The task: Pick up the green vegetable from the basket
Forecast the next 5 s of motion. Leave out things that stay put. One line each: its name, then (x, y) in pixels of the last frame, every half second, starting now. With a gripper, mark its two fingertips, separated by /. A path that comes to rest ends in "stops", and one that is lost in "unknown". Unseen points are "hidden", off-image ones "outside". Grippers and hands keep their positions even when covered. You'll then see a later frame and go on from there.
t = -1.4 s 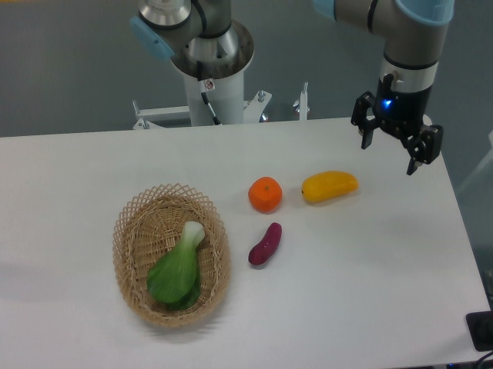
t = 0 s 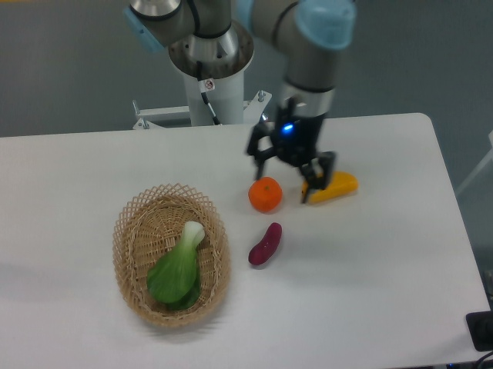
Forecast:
green bok choy: (176, 271) (176, 271) (176, 271) (176, 271) (176, 271) (176, 271) (181, 274) (187, 279) (194, 284) (239, 271) (304, 249)
gripper: (304, 200)/(260, 179) (224, 225)/(184, 203) (206, 236)/(170, 216) (204, 246)/(169, 226) (206, 245)/(171, 226) (207, 248)/(174, 229) (205, 245)/(186, 235) (207, 245)/(188, 236) (211, 251)/(192, 242) (268, 243)/(246, 234) (345, 218)/(322, 210)

